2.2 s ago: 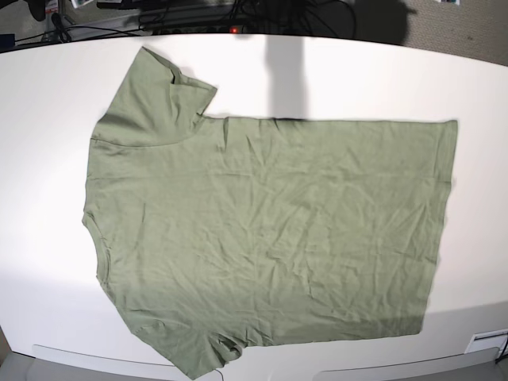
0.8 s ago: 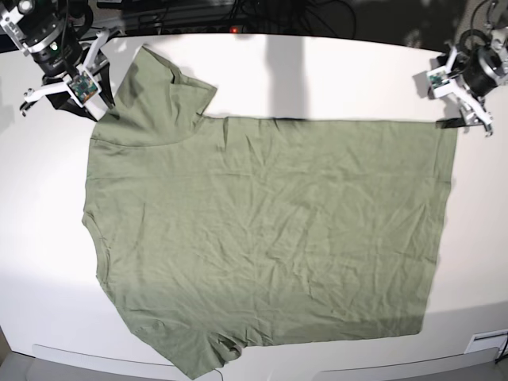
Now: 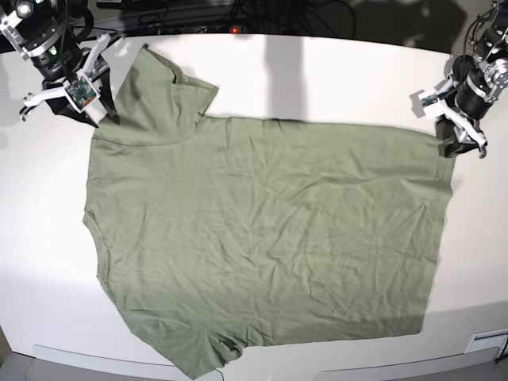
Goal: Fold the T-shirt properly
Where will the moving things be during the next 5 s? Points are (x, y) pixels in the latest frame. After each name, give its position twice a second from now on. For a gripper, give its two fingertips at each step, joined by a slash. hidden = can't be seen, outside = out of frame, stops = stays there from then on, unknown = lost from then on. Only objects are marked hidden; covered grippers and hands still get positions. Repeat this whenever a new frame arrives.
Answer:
robot's left gripper: (443, 131)/(439, 112) (454, 130)/(452, 112) (437, 122)/(437, 121) stops
robot's right gripper: (115, 104)/(102, 117) (115, 104)/(102, 117) (115, 94)/(102, 107) (150, 53)/(131, 81) (187, 35)/(173, 64) (158, 40)/(143, 68) (139, 43)/(127, 71) (144, 37)/(136, 66) (139, 41)/(136, 54) (139, 47)/(139, 48) (130, 63)/(129, 64)

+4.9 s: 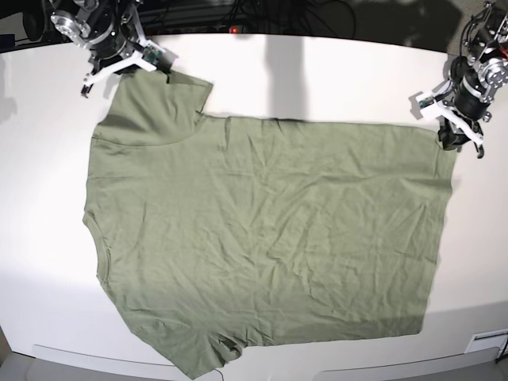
green T-shirt: (257, 224) (259, 225) (261, 226) (263, 227) (261, 234) (262, 243) (261, 251) (260, 257) stops
robot's left gripper: (436, 121)/(436, 120) (441, 119)/(440, 118) (450, 118)/(450, 117) (451, 147)/(450, 146) (455, 173)/(455, 172) (445, 198)/(445, 197) (421, 204)/(420, 203) (439, 232)/(439, 231) (427, 226)/(426, 225) (413, 224)/(412, 223) (413, 224)/(412, 223)
robot's right gripper: (132, 61)/(131, 62) (128, 85)/(127, 86) (117, 103)/(116, 105) (116, 137)/(115, 139) (118, 163)/(117, 164) (125, 206)/(123, 207) (116, 237)/(114, 238) (115, 241)/(114, 242) (120, 244)/(119, 244) (131, 248)/(130, 249) (126, 261)/(125, 261)

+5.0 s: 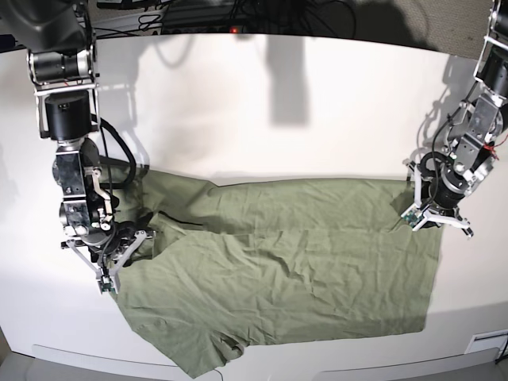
robot's left gripper: (413, 224)/(412, 223) (413, 224)/(412, 223) (413, 224)/(412, 223) (412, 224)/(412, 223) (413, 224)/(412, 223) (413, 224)/(412, 223) (432, 242)/(420, 226) (484, 260)/(470, 250) (465, 281)/(447, 272) stops
robot's right gripper: (126, 261)/(125, 261) (150, 264)/(129, 272) (180, 259)/(161, 272) (170, 203)/(160, 225) (169, 221)/(159, 243) (172, 228)/(161, 250) (175, 227)/(164, 248) (179, 222)/(167, 243) (173, 214)/(162, 234) (180, 220)/(172, 243) (180, 222)/(172, 245)

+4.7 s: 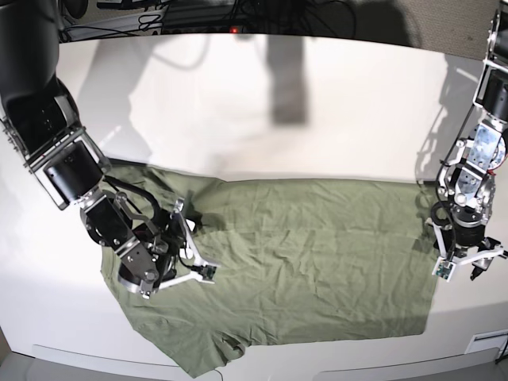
green T-shirt: (260, 257) (260, 257) (260, 258) (260, 259) (260, 259) (260, 259) (261, 260) (263, 258) (265, 252) (264, 239) (260, 225)
robot's left gripper: (466, 279)/(449, 270) (466, 279)/(449, 270) (466, 279)/(449, 270) (466, 279)/(449, 270) (467, 277)/(449, 268) (444, 258)/(424, 254) (405, 244)/(385, 240) (415, 213)/(395, 212) (411, 204)/(391, 201) (407, 171)/(387, 166) (403, 156)/(383, 151)
robot's right gripper: (181, 226)/(173, 249) (172, 215)/(165, 238) (189, 226)/(183, 249) (196, 235)/(189, 258) (216, 263)/(203, 283) (192, 275)/(170, 281) (178, 233)/(157, 240) (177, 212)/(157, 219) (184, 188)/(164, 197) (189, 163)/(169, 174) (171, 132)/(150, 143)

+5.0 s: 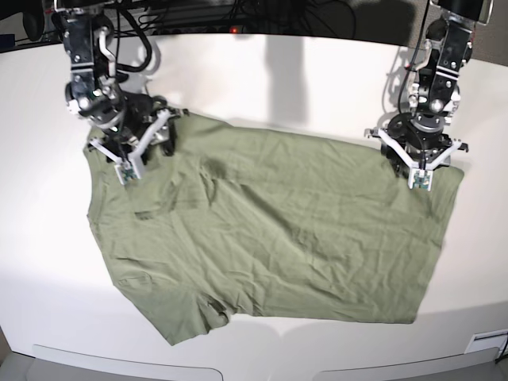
green T-shirt: (260, 225) (249, 207) (249, 194) (249, 180) (248, 170) (244, 157) (240, 152) (242, 146) (244, 142) stops
robot's left gripper: (403, 156)/(383, 151) (397, 129)/(376, 123) (388, 78)/(367, 71) (387, 67)/(366, 60) (387, 62)/(365, 54) (386, 52)/(365, 44) (387, 51)/(365, 44) (386, 44)/(364, 36) (390, 34)/(368, 26) (407, 72)/(384, 62) (420, 131)/(396, 121)
robot's right gripper: (171, 132)/(150, 143) (139, 127)/(118, 138) (140, 109)/(119, 121) (141, 93)/(120, 105) (144, 75)/(123, 88) (132, 62)/(111, 73) (118, 64)/(96, 75) (115, 73)/(93, 84) (116, 88)/(94, 98) (117, 106)/(94, 119) (117, 157)/(92, 169)

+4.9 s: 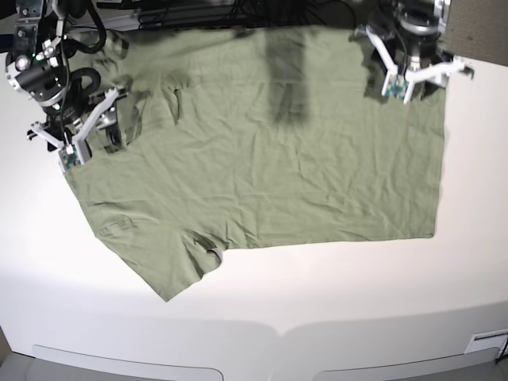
robot's left gripper: (417, 103)/(393, 93) (418, 210)/(393, 201) (440, 276)/(420, 268) (443, 270)/(427, 266) (449, 266)/(433, 260) (456, 229)/(440, 225) (434, 223)/(419, 221) (423, 217)/(409, 218) (416, 218)/(413, 218) (416, 222)/(415, 222) (416, 222)/(415, 222)
robot's right gripper: (118, 146)/(93, 157) (108, 187)/(83, 198) (104, 191)/(78, 200) (117, 215)/(91, 221) (127, 205)/(104, 207) (135, 220)/(113, 225) (136, 215)/(114, 221) (136, 216)/(114, 222) (136, 222)/(114, 227) (118, 252)/(95, 255) (106, 260)/(87, 259)

